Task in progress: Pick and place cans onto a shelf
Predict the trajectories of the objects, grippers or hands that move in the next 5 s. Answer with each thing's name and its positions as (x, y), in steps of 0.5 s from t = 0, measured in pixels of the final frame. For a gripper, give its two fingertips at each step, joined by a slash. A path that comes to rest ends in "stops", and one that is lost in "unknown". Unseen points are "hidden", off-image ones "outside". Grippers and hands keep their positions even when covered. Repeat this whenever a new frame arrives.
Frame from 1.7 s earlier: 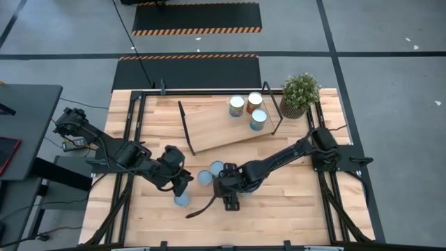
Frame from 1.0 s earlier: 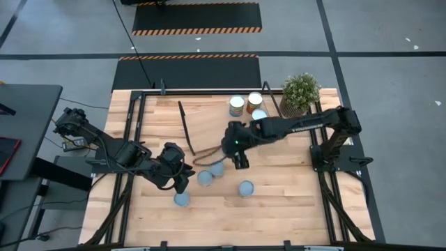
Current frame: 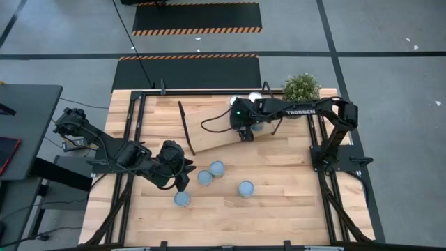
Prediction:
robot's left gripper: (193, 163)/(196, 167) (193, 162)/(196, 167) (193, 163)/(196, 168) (193, 163)/(196, 168) (193, 163)/(196, 168) (193, 165)/(196, 170) (196, 165)/(202, 175) (201, 170)/(206, 181) (184, 172)/(187, 181) (175, 163)/(177, 171) (173, 162)/(176, 169)
robot's right gripper: (238, 131)/(237, 115) (244, 129)/(242, 114) (250, 131)/(248, 115) (252, 129)/(248, 114) (256, 120)/(251, 106) (250, 125)/(248, 109) (242, 149)/(242, 132) (245, 158)/(244, 141) (231, 146)/(230, 131) (227, 142)/(227, 127) (236, 141)/(236, 126)

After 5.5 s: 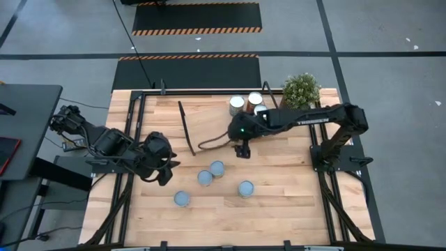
green-labelled can: (217, 169) (217, 169) (217, 169) (217, 167) (217, 157) (217, 146) (218, 131) (220, 119) (222, 115) hidden hidden
robot's right gripper: (232, 147)/(233, 131) (232, 167)/(232, 150) (218, 175)/(217, 156) (211, 179)/(209, 159) (218, 180)/(216, 162) (218, 165)/(216, 151) (217, 121)/(220, 109) (217, 126)/(220, 111) (217, 119)/(221, 103) (212, 112)/(217, 95) (220, 123)/(218, 106)

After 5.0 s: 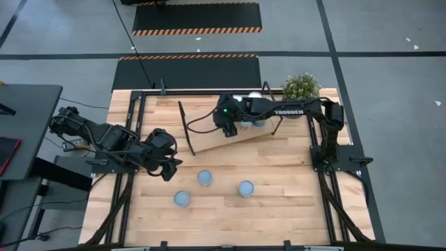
short pink-labelled can: (205, 178) (205, 178) (205, 178) (205, 178) (205, 178) (206, 178) (216, 179) (217, 179) (217, 179) (218, 179) (222, 164)
robot's left gripper: (177, 153)/(183, 162) (178, 153)/(183, 161) (178, 155)/(183, 163) (181, 176)/(185, 185) (184, 183)/(187, 189) (193, 173)/(197, 177) (203, 175)/(206, 179) (196, 181)/(198, 185) (189, 167)/(191, 170) (185, 162)/(186, 164) (185, 161)/(186, 164)
robot's right gripper: (220, 123)/(218, 106) (219, 112)/(220, 95) (211, 126)/(212, 109) (222, 167)/(221, 149) (213, 185)/(210, 166) (216, 177)/(217, 160) (229, 183)/(227, 166) (226, 185)/(222, 166) (212, 187)/(209, 168) (216, 189)/(211, 171) (218, 174)/(216, 160)

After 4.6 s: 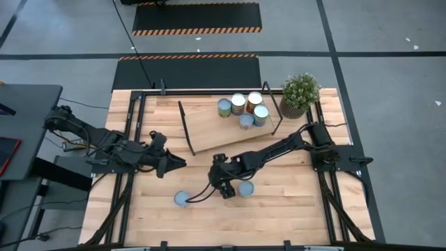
short pink-labelled can: (218, 179) (223, 161) (227, 142) (231, 123) hidden hidden (232, 122) stops
light green-labelled can: (246, 189) (246, 189) (246, 189) (246, 189) (246, 189) (246, 189) (246, 189) (246, 189) hidden hidden (220, 146)
robot's left gripper: (185, 162)/(186, 164) (185, 161)/(186, 164) (185, 161)/(186, 164) (185, 161)/(186, 164) (185, 161)/(186, 164) (179, 179)/(179, 182) (160, 198)/(163, 203) (157, 202)/(163, 214) (162, 201)/(169, 212) stops
robot's right gripper: (216, 188)/(212, 171) (218, 166)/(216, 152) (219, 134)/(222, 121) (228, 132)/(231, 118) (232, 131)/(233, 114) (229, 133)/(232, 116) (224, 154)/(226, 136) (235, 186)/(231, 167) (243, 199)/(238, 180) (248, 195)/(245, 179) (231, 167)/(229, 153)

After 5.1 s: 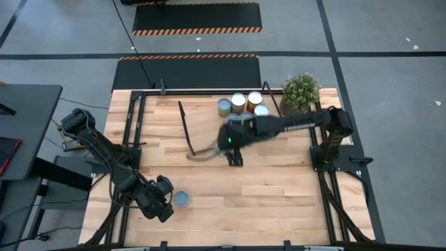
light green-labelled can: (220, 146) (211, 127) (214, 126) stops
short pale-labelled can: (182, 199) (182, 199) (182, 199) (182, 199) (190, 190) (199, 179) (207, 171) (214, 163) stops
robot's left gripper: (166, 202)/(173, 212) (167, 202)/(173, 212) (167, 203)/(174, 213) (166, 204)/(173, 214) (165, 205)/(172, 216) (181, 191)/(190, 200) (194, 193)/(201, 203) (183, 189)/(187, 195) (178, 177)/(181, 182) (179, 170)/(182, 175) (179, 170)/(182, 174)
robot's right gripper: (226, 158)/(225, 144) (212, 132)/(213, 119) (216, 133)/(218, 120) (222, 133)/(223, 117) (217, 129)/(220, 110) (217, 150)/(217, 129) (219, 163)/(218, 143) (216, 175)/(215, 156) (207, 168)/(207, 150) (209, 172)/(209, 154) (210, 171)/(210, 153)

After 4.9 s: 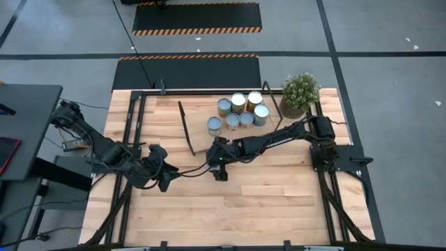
short pale-labelled can: (214, 163) (215, 163) (214, 162) (202, 148) (202, 144) (201, 141) (201, 138) (201, 133) stops
robot's left gripper: (179, 170)/(182, 174) (179, 170)/(182, 174) (179, 171)/(182, 175) (178, 172)/(181, 177) (179, 172)/(181, 176) (179, 172)/(182, 176) (179, 171)/(182, 175) (179, 170)/(182, 175) (179, 170)/(182, 174) (178, 149)/(179, 152) (194, 151)/(194, 151)
robot's right gripper: (210, 171)/(210, 153) (213, 172)/(213, 155) (212, 171)/(212, 156) (200, 154)/(201, 139) (200, 151)/(199, 137) (200, 149)/(199, 134) (201, 141)/(201, 124) (202, 138)/(203, 121) (212, 140)/(217, 121) (237, 151)/(242, 136) (256, 146)/(259, 135)

